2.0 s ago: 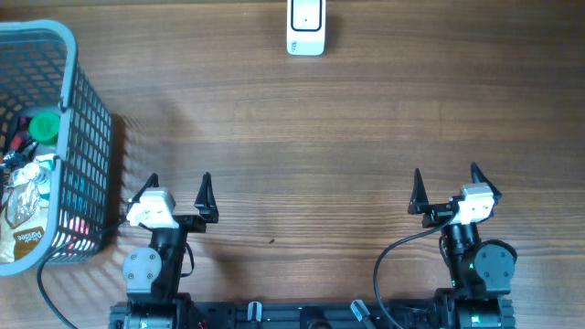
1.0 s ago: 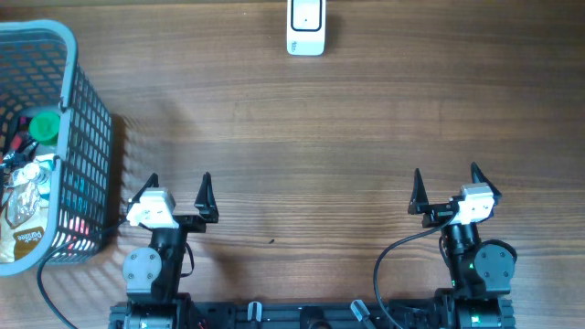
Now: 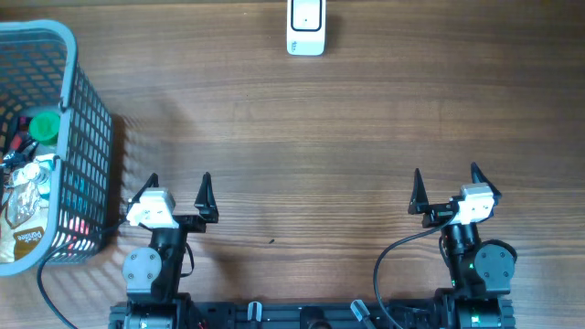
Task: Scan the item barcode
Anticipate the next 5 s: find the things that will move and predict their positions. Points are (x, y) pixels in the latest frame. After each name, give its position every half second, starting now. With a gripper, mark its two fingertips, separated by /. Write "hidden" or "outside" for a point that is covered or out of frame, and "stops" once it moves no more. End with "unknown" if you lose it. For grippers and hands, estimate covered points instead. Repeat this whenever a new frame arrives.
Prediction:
robot's left gripper: (159, 174)/(206, 174) (159, 174)/(206, 174) (153, 160)/(203, 161) (152, 134)/(204, 136) (133, 91)/(184, 85) (73, 84)/(126, 67) (10, 87)/(48, 45) (32, 127)/(55, 99) (20, 150)/(45, 107) (24, 177)/(38, 124) (24, 189)/(31, 134)

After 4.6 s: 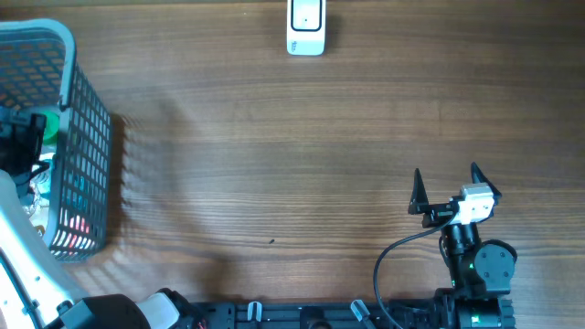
blue mouthwash bottle: (55, 179) (55, 179) (55, 179) (55, 179) (55, 179) (55, 179) (54, 179) (49, 177) (45, 176) (37, 153) (27, 115)
robot's left gripper: (26, 183)/(36, 128) (23, 190)/(30, 135) (38, 202)/(47, 149) (43, 197)/(39, 145) (42, 207)/(34, 158) (52, 207)/(45, 160) (53, 205)/(47, 161) (54, 199)/(51, 169) (43, 196)/(41, 164) outside (9, 132)/(7, 90)

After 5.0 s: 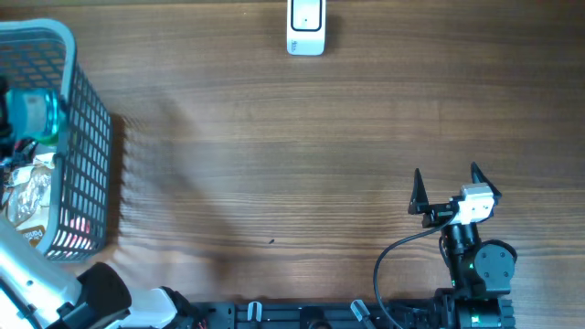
blue mouthwash bottle: (27, 115) (94, 82) (188, 75) (251, 94) (275, 101) (281, 107) stops
robot's left gripper: (9, 132)/(7, 90) (73, 91)/(81, 51) (167, 81)/(191, 50) (240, 94)/(271, 82) (261, 89)/(291, 86) (268, 101)/(296, 100) (256, 95)/(303, 93) outside/(2, 62) outside (6, 144)/(41, 108) (27, 148)/(66, 122)

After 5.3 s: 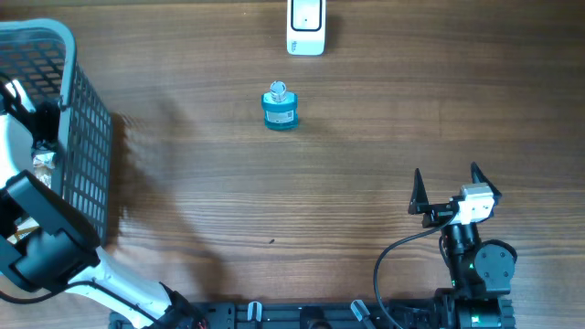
robot's left gripper: (34, 142)/(70, 119) (43, 140)/(69, 123) (30, 140)/(56, 122) outside/(10, 107) outside/(29, 115) (39, 144)/(70, 110) (56, 152)/(83, 123) (57, 149)/(77, 128) (53, 150)/(75, 128) outside/(10, 87) (39, 146)/(69, 110)

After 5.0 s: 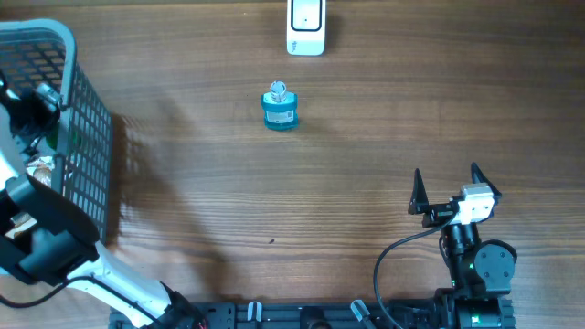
green-lidded jar: (62, 138) (62, 138) (62, 138) (62, 138) hidden hidden (31, 126) (26, 115) (96, 106) (166, 99) (196, 121)
robot's left gripper: (39, 146)/(69, 110) (47, 150)/(78, 116) (62, 163)/(90, 129) (61, 159)/(87, 127) (75, 154)/(94, 132) (67, 163)/(84, 141) (14, 135)/(34, 107) (7, 124)/(28, 93) (75, 94)/(101, 70) (154, 105)/(180, 88) (204, 133)/(230, 123)

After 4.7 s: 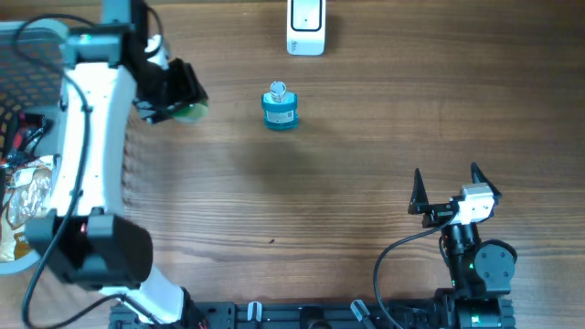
green-lidded jar: (188, 106) (201, 131) (213, 156) (216, 161) stops
robot's left gripper: (178, 111)/(205, 98) (206, 155)/(232, 146) (193, 177)/(234, 162) outside/(44, 71) outside outside/(29, 126) outside/(19, 132) (8, 132)/(39, 135) outside/(40, 130) (11, 123)/(33, 125) (20, 125)/(20, 125)

